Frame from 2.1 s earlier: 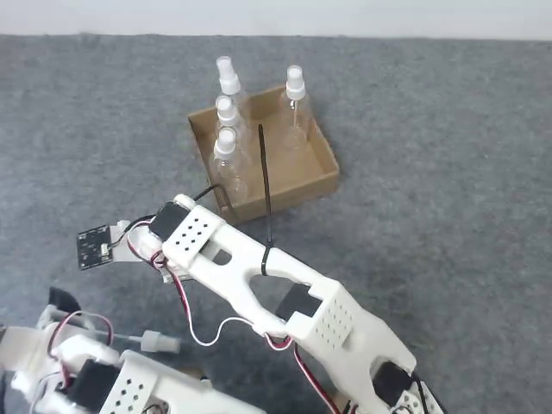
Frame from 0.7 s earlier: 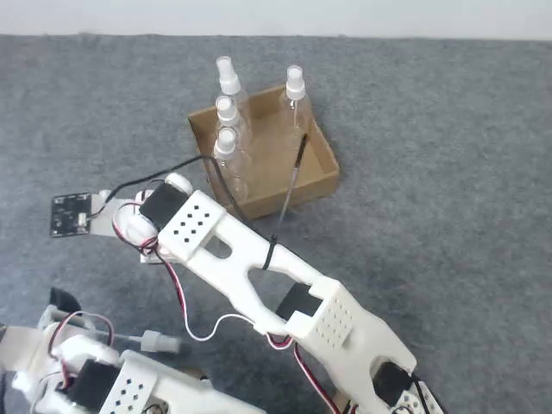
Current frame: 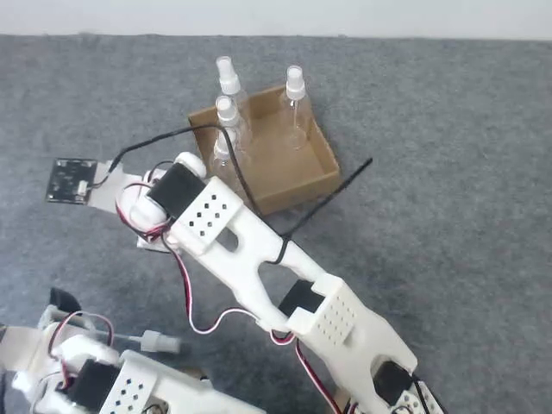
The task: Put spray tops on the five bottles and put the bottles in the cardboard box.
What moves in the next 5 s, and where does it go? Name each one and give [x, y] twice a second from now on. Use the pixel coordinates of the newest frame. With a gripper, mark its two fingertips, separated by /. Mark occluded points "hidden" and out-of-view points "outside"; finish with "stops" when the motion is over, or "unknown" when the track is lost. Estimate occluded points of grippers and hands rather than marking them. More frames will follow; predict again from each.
clear plastic bottle: hidden hidden hidden hidden hidden [286, 210] [308, 208] [322, 203] [325, 202] stops
left gripper: [50, 302]/[52, 288] [50, 302]/[52, 288] [53, 299]/[56, 285] [56, 296]/[60, 282] [56, 295]/[60, 282] [57, 295]/[60, 281] [62, 295]/[69, 284] [57, 292]/[68, 278] [61, 286]/[78, 273] [70, 288]/[98, 278] [82, 296]/[114, 297]
right gripper: [162, 237]/[172, 202] [155, 227]/[169, 191] [182, 225]/[200, 191] [209, 224]/[231, 191] [239, 228]/[266, 197] [270, 232]/[301, 203] [295, 229]/[330, 205] [305, 223]/[341, 202] [306, 221]/[345, 201] stops

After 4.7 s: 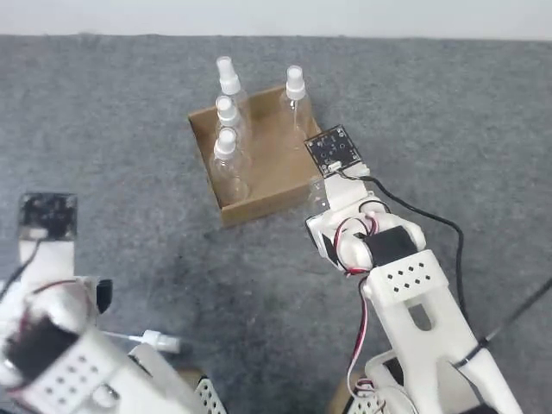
left gripper: [76, 292]/[110, 283] [85, 299]/[116, 306] [108, 317]/[136, 334] [130, 322]/[154, 344] [138, 319]/[161, 343] [143, 315]/[166, 339] [136, 308]/[160, 324] [129, 301]/[154, 309] [132, 298]/[157, 305] [142, 298]/[165, 308] [144, 297]/[162, 307]

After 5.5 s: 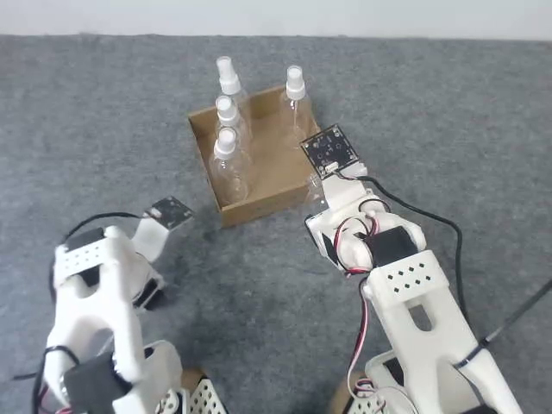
white spray top with dip tube: [123, 317] [97, 302] [90, 295] hidden [79, 289] hidden hidden [90, 245] [110, 216] [130, 200] [136, 198]
left gripper: [142, 296]/[155, 305] [112, 278]/[126, 289] [105, 275]/[120, 285] [92, 266]/[108, 273] [89, 253]/[107, 257] [84, 241]/[104, 239] [76, 233]/[94, 224] [68, 222]/[85, 209] [77, 195]/[97, 179] [92, 189]/[114, 169] [96, 191]/[117, 169]
right gripper: [307, 219]/[347, 200] [306, 216]/[347, 199] [305, 213]/[348, 198] [305, 212]/[348, 198] [306, 211]/[348, 198] [308, 207]/[351, 198] [305, 207]/[349, 198] [304, 204]/[347, 195] [304, 204]/[347, 195] [304, 204]/[347, 195] [295, 212]/[337, 199]

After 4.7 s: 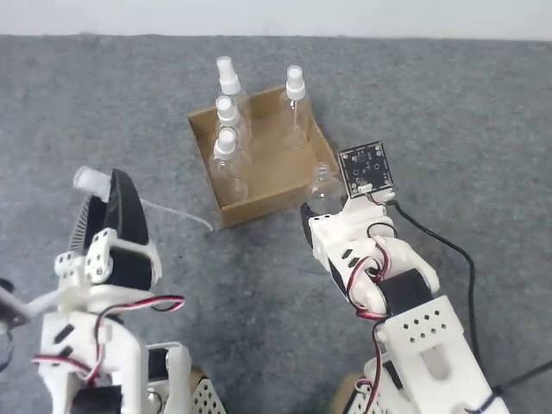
clear plastic bottle: [326, 198] [313, 211] [299, 225] [289, 232] [287, 234] [279, 244] stops
white spray top with dip tube: [135, 198] [137, 198] [140, 198] [148, 192] [153, 187] [172, 184] [154, 187] [169, 194] [192, 201] [219, 208] [242, 218]
left gripper: [94, 191]/[116, 169] [97, 191]/[118, 169] [101, 192]/[121, 170] [107, 189]/[121, 167] [107, 187]/[119, 164] [128, 181]/[142, 158] [108, 186]/[122, 163] [124, 188]/[141, 166] [149, 190]/[169, 170] [177, 194]/[200, 177] [202, 202]/[227, 188]
right gripper: [304, 204]/[347, 195] [290, 217]/[331, 201] [276, 230]/[315, 207] [265, 239]/[300, 209] [262, 241]/[298, 210] [256, 253]/[286, 217] [257, 248]/[288, 213] [258, 248]/[288, 212] [257, 248]/[288, 212] [257, 248]/[288, 212] [256, 251]/[285, 216]

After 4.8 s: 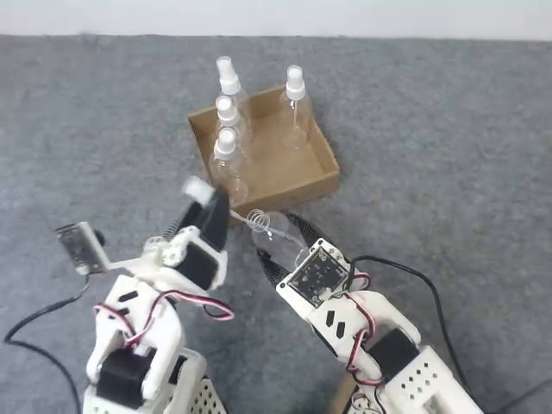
white spray top with dip tube: [238, 216] [248, 223] [261, 232] [260, 234] [257, 234] [257, 233] [258, 235] [259, 237] [257, 240] stops
left gripper: [198, 200]/[222, 186] [209, 205]/[235, 191] [229, 214]/[263, 209] [225, 220]/[268, 213] [213, 216]/[258, 204] [214, 205]/[247, 198] [222, 203]/[235, 202] [228, 206]/[245, 205] [221, 208]/[255, 206] [211, 208]/[257, 202] [184, 204]/[226, 187]
right gripper: [257, 248]/[286, 213] [254, 254]/[284, 220] [254, 254]/[284, 220] [254, 254]/[283, 220] [254, 254]/[283, 220] [254, 255]/[283, 220] [254, 257]/[282, 221] [254, 258]/[281, 221] [253, 261]/[279, 223] stops

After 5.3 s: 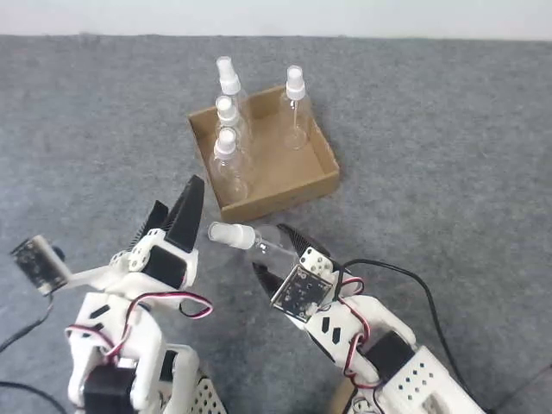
clear plastic bottle: [275, 248] [279, 244] [280, 242] [278, 236] [277, 235] [277, 236] [285, 225] stops
white spray top with dip tube: [254, 241] [255, 236] [260, 235] [272, 240] [276, 248] [274, 248] [285, 237] stops
left gripper: [159, 201]/[198, 176] [160, 202]/[199, 177] [183, 204]/[222, 184] [217, 211]/[262, 203] [227, 216]/[272, 211] [218, 213]/[263, 206] [195, 202]/[239, 190] [195, 199]/[223, 191] [196, 195]/[213, 191] [198, 191]/[213, 188] [199, 188]/[213, 186]
right gripper: [253, 263]/[278, 224] [250, 254]/[279, 216] [250, 253]/[279, 215] [252, 252]/[280, 215] [253, 253]/[280, 215] [253, 253]/[280, 215] [262, 237]/[292, 204] stops

